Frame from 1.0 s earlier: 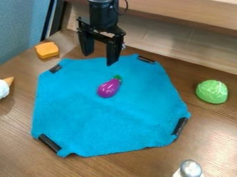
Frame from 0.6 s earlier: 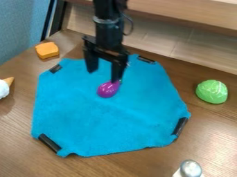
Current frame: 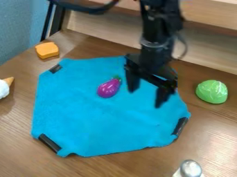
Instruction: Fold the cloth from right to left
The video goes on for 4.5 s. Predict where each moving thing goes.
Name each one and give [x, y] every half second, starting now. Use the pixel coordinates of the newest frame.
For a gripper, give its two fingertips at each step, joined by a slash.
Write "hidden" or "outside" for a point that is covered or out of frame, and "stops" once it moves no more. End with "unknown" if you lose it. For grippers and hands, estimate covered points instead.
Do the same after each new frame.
blue cloth: [107, 106] [107, 106] [107, 106] [106, 106] [106, 106] [95, 102] [84, 97] [78, 89] [74, 95] [74, 95]
black robot gripper: [132, 92]/[157, 107] [153, 105]/[181, 121] [160, 119]/[189, 135] [164, 125]/[182, 135] [169, 131]/[176, 135] [144, 94]/[149, 98] [105, 68]/[109, 71] [64, 54]/[70, 57] [55, 60]/[65, 62] [61, 63]/[83, 68]

